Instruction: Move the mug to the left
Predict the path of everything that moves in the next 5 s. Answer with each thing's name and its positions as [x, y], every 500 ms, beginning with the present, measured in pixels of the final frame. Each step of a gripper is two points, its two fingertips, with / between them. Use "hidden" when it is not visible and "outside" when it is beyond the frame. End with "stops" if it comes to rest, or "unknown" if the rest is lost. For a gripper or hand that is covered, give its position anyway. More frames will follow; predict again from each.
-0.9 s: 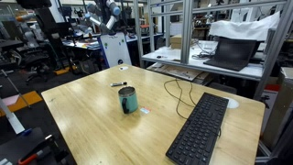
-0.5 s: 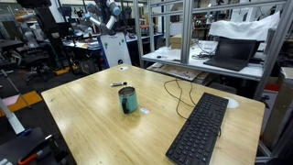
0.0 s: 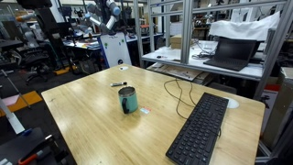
teal mug with black handle: [128, 100] [128, 100] [128, 100] [128, 100] [128, 100] [128, 100] [128, 100] [128, 100] [128, 100] [114, 99] [101, 97]
black two-finger gripper: [56, 55]/[65, 49] [76, 57]/[88, 53] [90, 67]/[111, 63] [97, 76]/[120, 73] [99, 77]/[122, 74] [103, 86]/[125, 86] [115, 96]/[134, 96] [119, 102]/[131, 101] [124, 108]/[128, 107] [113, 106]/[116, 105] [101, 104]/[105, 104]

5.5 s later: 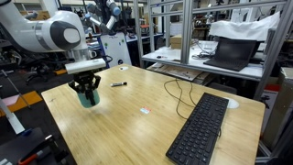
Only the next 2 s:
teal mug with black handle: [88, 96] [94, 95] stops
black two-finger gripper: [90, 103]/[94, 102] [102, 101]/[105, 99] [103, 104]/[107, 101] [101, 99]/[109, 94] [99, 95]/[112, 88]

